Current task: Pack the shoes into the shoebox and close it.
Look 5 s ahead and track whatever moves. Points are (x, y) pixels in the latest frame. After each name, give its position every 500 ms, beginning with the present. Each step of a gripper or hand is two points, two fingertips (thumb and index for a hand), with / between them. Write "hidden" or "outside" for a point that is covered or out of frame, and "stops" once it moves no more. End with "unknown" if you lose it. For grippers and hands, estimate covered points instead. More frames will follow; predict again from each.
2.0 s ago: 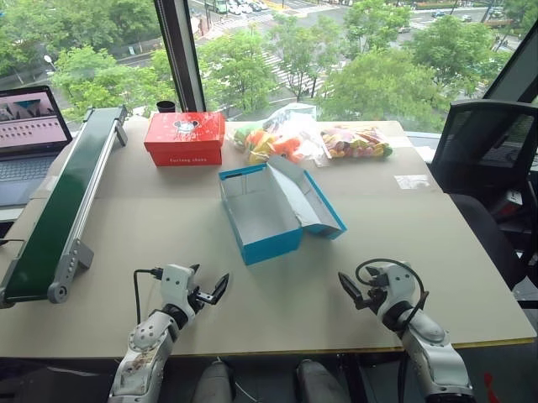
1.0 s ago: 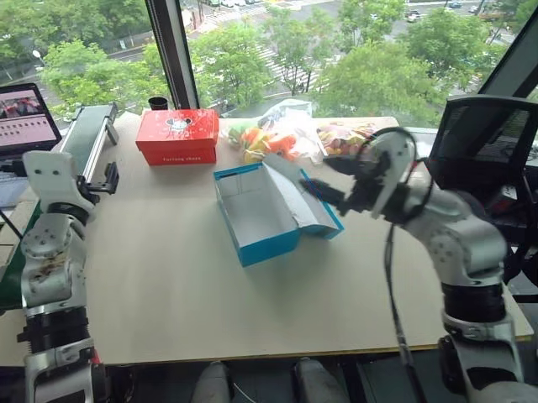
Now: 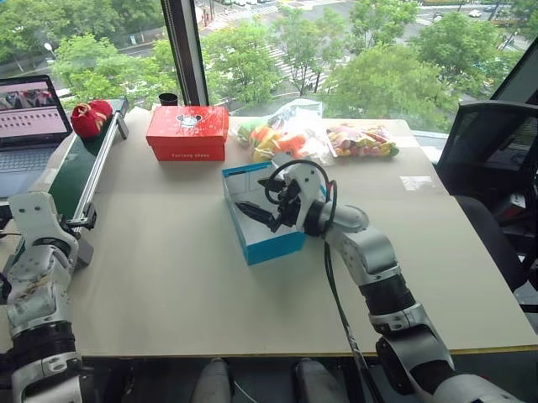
red shoe: (91, 119) (82, 140) (66, 167) (57, 191) (53, 207) (190, 102) (263, 118) (268, 118) (273, 123) (279, 127) (273, 163)
left gripper: (52, 200)/(92, 204) (49, 209)/(88, 214) (27, 206)/(65, 209) (28, 219)/(64, 222) (42, 213)/(67, 216) (179, 112)/(205, 115) (253, 126)/(274, 133) (253, 122)/(279, 132) (252, 121)/(284, 134) (251, 120)/(288, 135) (228, 173)/(258, 195)
right gripper: (235, 203)/(257, 181) (235, 205)/(257, 182) (230, 210)/(252, 185) (231, 217)/(251, 190) (235, 218)/(256, 191) (255, 154)/(265, 166) (293, 104)/(297, 132) (299, 99)/(301, 125) (295, 108)/(298, 129) (291, 118)/(296, 132) (278, 155)/(283, 160)

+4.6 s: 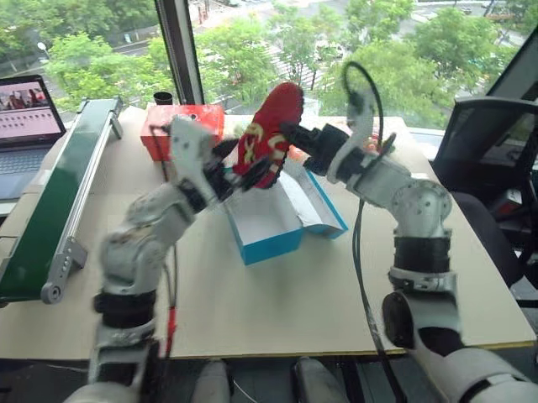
red shoe: (270, 136) (274, 170) (278, 203) (274, 209) stops
red shoe: hidden hidden hidden (19, 68) (74, 94) (80, 117) (73, 138) (66, 159) (51, 190) (37, 217) (64, 205)
left gripper: (240, 139)/(273, 158) (225, 181)/(254, 204) (210, 224)/(235, 251) (198, 227)/(223, 253) (126, 207)/(160, 221) (67, 201)/(105, 207) (34, 206)/(71, 211) (0, 212)/(36, 216) (7, 206)/(44, 211) (8, 215)/(39, 220) (53, 208)/(74, 214)
right gripper: (281, 126)/(286, 137) (277, 162)/(283, 165) (273, 198)/(280, 194) (249, 182)/(263, 170) (240, 184)/(258, 160) (236, 200)/(252, 176) (223, 206)/(240, 181) (211, 212)/(228, 186) (215, 214)/(232, 189) (222, 213)/(240, 188) (229, 197)/(247, 181)
human hand: outside outside outside (7, 79)/(35, 67) (48, 92)/(62, 80) outside outside outside outside outside outside

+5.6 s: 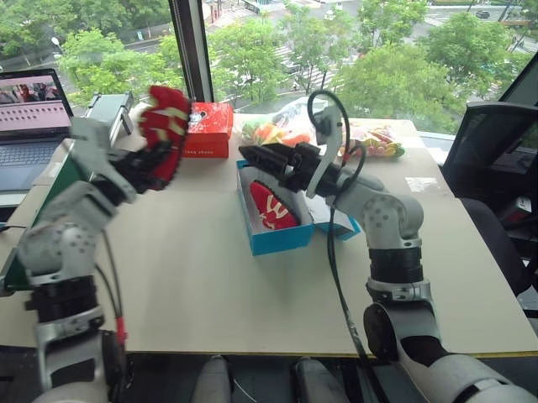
red shoe: (164, 138) (217, 149) (236, 144) (256, 142) (255, 140) (257, 137) (264, 135) (252, 168) (262, 188) (258, 180) (258, 175)
left gripper: (155, 143)/(172, 145) (207, 153)/(224, 156) (225, 149)/(241, 152) (244, 147)/(260, 150) (244, 147)/(259, 151) (244, 148)/(263, 151) (224, 148)/(259, 153) (138, 152)/(175, 165) (149, 170)/(185, 183) stops
right gripper: (239, 149)/(252, 158) (251, 135)/(258, 145) (254, 140)/(261, 149) (255, 146)/(263, 152) (254, 142)/(262, 149) (257, 136)/(264, 145) (266, 131)/(272, 142) (256, 162)/(263, 165) (267, 181)/(274, 179) (264, 175)/(271, 173) (263, 172)/(270, 169)

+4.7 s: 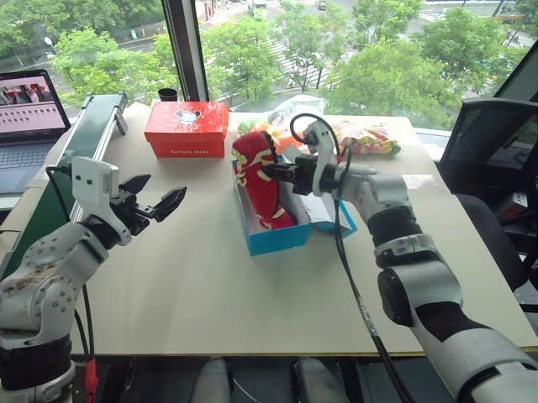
red shoe: (256, 174) (259, 176) (269, 154) (253, 143) (263, 182) (257, 189) (253, 200) (260, 207) (264, 206) (266, 206) (255, 206)
left gripper: (151, 175)/(187, 187) (147, 172)/(184, 184) (152, 173)/(188, 184) (154, 173)/(190, 184) (157, 173)/(193, 186) (159, 178)/(195, 190) stops
right gripper: (262, 170)/(270, 168) (263, 173)/(271, 170) (276, 156)/(282, 150) (259, 141)/(267, 139) (266, 175)/(274, 174) (260, 184)/(268, 182) (257, 197)/(264, 194) (263, 219)/(275, 200) (271, 195)/(288, 176) (280, 175)/(289, 169) (262, 194)/(267, 190)

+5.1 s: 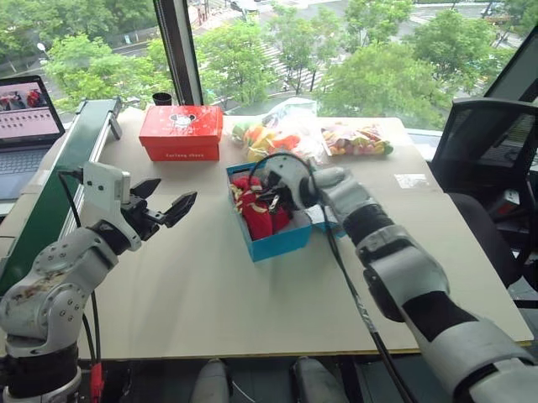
red shoe: (253, 207) (248, 210) (255, 207) (256, 205) (256, 205) (259, 206) (264, 206) (260, 206) (260, 206) hidden hidden
blue shoebox with hinged lid: (282, 207) (278, 210) (283, 207) (285, 205) (284, 205) (288, 205) (293, 205) (289, 199) (282, 193) (272, 207) (272, 208)
left gripper: (161, 179)/(197, 192) (162, 181)/(198, 195) (178, 181)/(212, 198) (222, 177)/(241, 206) (238, 178)/(254, 208) (237, 180)/(253, 210) (228, 182)/(244, 211) (223, 176)/(239, 207) (201, 174)/(222, 203) (186, 182)/(210, 208) (179, 196)/(207, 219)
right gripper: (258, 198)/(263, 194) (248, 231)/(254, 228) (263, 194)/(269, 190) (311, 254)/(317, 251) (345, 218)/(351, 217) (358, 185)/(365, 187) (327, 203)/(333, 204) (331, 213)/(335, 211) (316, 159)/(321, 160) (258, 175)/(264, 174) (243, 204)/(248, 201)

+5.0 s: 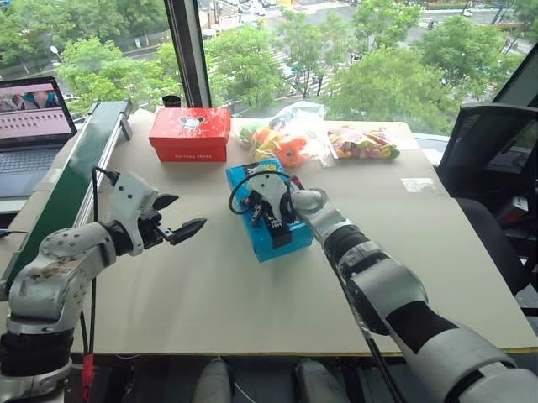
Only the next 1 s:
left gripper: (179, 196)/(207, 219) (194, 193)/(222, 216) (195, 210)/(221, 232)
right gripper: (243, 204)/(248, 201) (245, 186)/(251, 183) (331, 217)/(337, 214)

